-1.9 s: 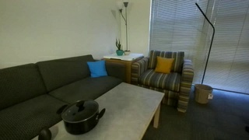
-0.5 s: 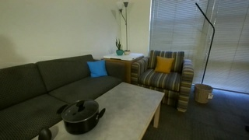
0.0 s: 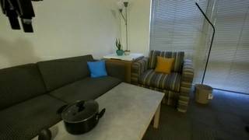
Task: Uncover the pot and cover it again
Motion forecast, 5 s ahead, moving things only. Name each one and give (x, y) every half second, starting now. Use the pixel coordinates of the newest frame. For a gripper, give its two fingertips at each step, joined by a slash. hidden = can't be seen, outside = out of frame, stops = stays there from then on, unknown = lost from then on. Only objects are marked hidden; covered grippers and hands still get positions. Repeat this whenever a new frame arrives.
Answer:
gripper: (31, 32)/(19, 29) (37, 35)/(25, 34) (60, 50)/(46, 49) (75, 66)/(61, 63) (76, 70)/(63, 68) (84, 68)/(71, 67) (90, 76)/(79, 75) (95, 83)/(84, 80) (91, 88)/(80, 86) (90, 87)/(79, 85) (88, 95)/(78, 93)

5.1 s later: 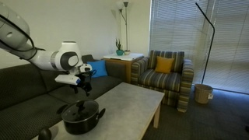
gripper: (88, 95)/(78, 93) (87, 99)/(76, 97) (89, 91)/(78, 91) (86, 90)/(77, 89) (87, 97)/(80, 94) (84, 104)/(76, 100) (90, 106)/(80, 103) (85, 106)/(75, 103) (83, 107)/(75, 104) (83, 106)/(79, 105) (83, 106)/(79, 105)

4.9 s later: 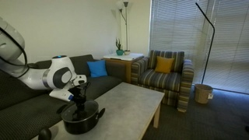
glass lid with black knob: (80, 110) (79, 111) (79, 111) (78, 110) (79, 108) (84, 106) (92, 123) (90, 138) (97, 129) (97, 115) (95, 125)
gripper: (83, 106)/(79, 105) (82, 107)/(78, 106) (82, 107)/(78, 106) (81, 106)/(77, 105) (81, 102)/(77, 101) (86, 100)/(83, 100) (93, 115)/(91, 113) (89, 138)/(89, 134) (96, 128)/(95, 122) (97, 110)/(95, 105) (97, 126)/(96, 120)

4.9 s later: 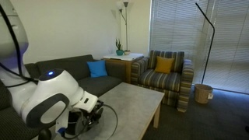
glass lid with black knob: (96, 124) (91, 130) (93, 133) (95, 136) (97, 138) (98, 138) stops
gripper: (97, 122)/(96, 117) (93, 129)/(92, 123) (91, 134)/(90, 128) outside/(89, 138) outside/(97, 137) outside/(98, 135) outside/(96, 138) outside/(96, 138) (98, 138)/(93, 128) (94, 125)/(89, 116) (88, 120)/(83, 112)

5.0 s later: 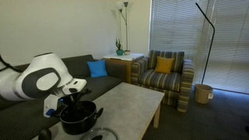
gripper: (88, 120)/(83, 112) (88, 120)/(83, 112) (90, 127)/(82, 120) (98, 137)/(91, 128) outside/(93, 132) outside/(93, 131) outside/(93, 131) outside/(94, 132) outside/(95, 134) outside/(99, 135) outside/(100, 137)

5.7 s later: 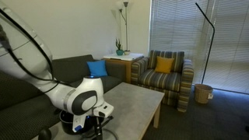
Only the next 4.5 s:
glass lid with black knob: (99, 138) (99, 138) (98, 138) (98, 138) (98, 138) (100, 138) (103, 137) (106, 132) (105, 127) (102, 123)
gripper: outside/(99, 137) outside/(97, 133) outside/(96, 134) outside/(94, 138) outside/(95, 138) outside/(96, 138) (100, 137)/(99, 133) (103, 129)/(102, 126) (102, 122)/(101, 119) (99, 115)/(97, 113)

